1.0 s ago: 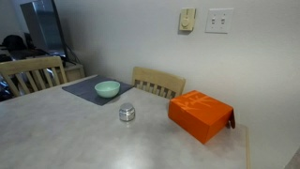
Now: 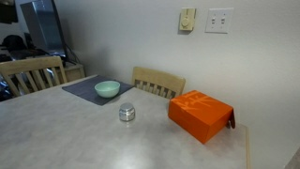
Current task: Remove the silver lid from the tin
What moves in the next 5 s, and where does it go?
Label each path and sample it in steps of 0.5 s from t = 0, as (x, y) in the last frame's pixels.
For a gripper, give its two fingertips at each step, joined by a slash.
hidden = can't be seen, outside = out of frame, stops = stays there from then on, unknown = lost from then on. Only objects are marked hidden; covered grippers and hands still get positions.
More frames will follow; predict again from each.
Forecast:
gripper: (11, 20)/(6, 22) (53, 23)/(38, 23) (88, 45)/(67, 37) (94, 63)/(75, 54) (103, 64)/(85, 56) (120, 81)/(103, 74) (131, 90)/(116, 86) (133, 97)/(120, 92) (135, 105)/(123, 99) (134, 110)/(123, 103) (133, 111)/(123, 103)

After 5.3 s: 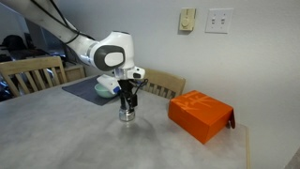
silver lid: (127, 107) (125, 108) (123, 109) (121, 109) (113, 106) (102, 107) (95, 112) (98, 113) (102, 111) stops
silver tin: (127, 114) (126, 115) (124, 116) (122, 117) stops
gripper: (132, 112)/(124, 105) (130, 112)/(124, 106) (127, 114)/(120, 108) (125, 114)/(119, 108) (118, 107)/(112, 102) (106, 110)/(100, 104) (99, 115)/(92, 110) (102, 116)/(94, 112) (108, 111)/(99, 108) (109, 114)/(100, 111) (109, 114)/(100, 111)

